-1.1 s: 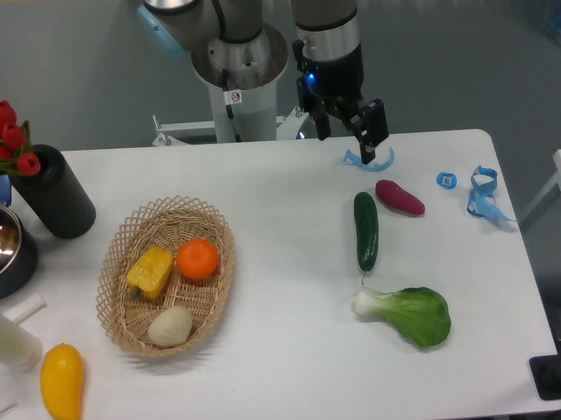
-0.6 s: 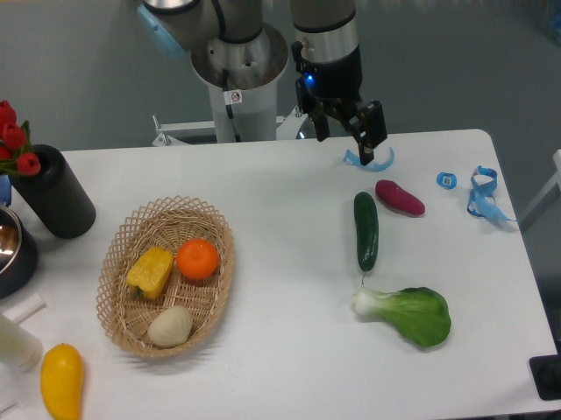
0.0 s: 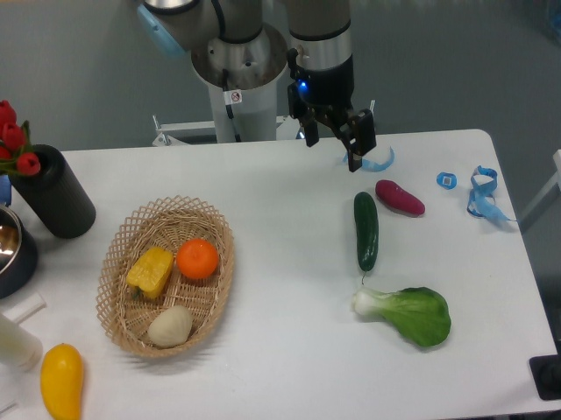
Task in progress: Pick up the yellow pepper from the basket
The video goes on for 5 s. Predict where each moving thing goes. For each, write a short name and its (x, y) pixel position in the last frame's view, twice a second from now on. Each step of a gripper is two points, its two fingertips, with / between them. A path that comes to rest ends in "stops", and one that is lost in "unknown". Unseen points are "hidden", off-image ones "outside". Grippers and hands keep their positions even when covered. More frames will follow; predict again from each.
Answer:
gripper: (362, 165)/(321, 143) (357, 170)/(313, 150) (332, 184)/(285, 166) (270, 208)/(220, 191) (213, 238)/(166, 217) (192, 257)/(147, 236) (177, 268)/(134, 247) (178, 280)/(136, 259) (175, 279)/(134, 257) (172, 282)/(132, 261) (156, 278)/(148, 273)

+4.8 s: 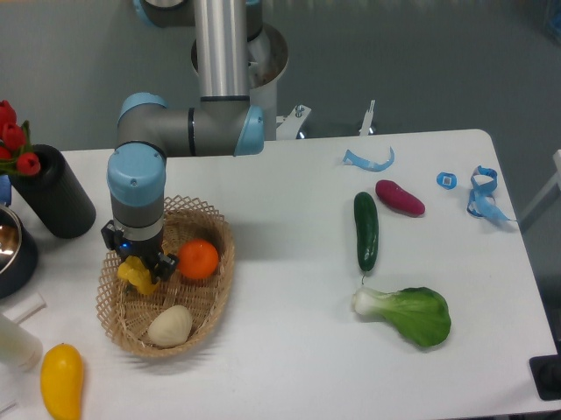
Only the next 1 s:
yellow pepper: (141, 270) (146, 282) (222, 297)
gripper: (160, 279)/(144, 271) (159, 286)/(151, 281) (240, 309)/(229, 306)

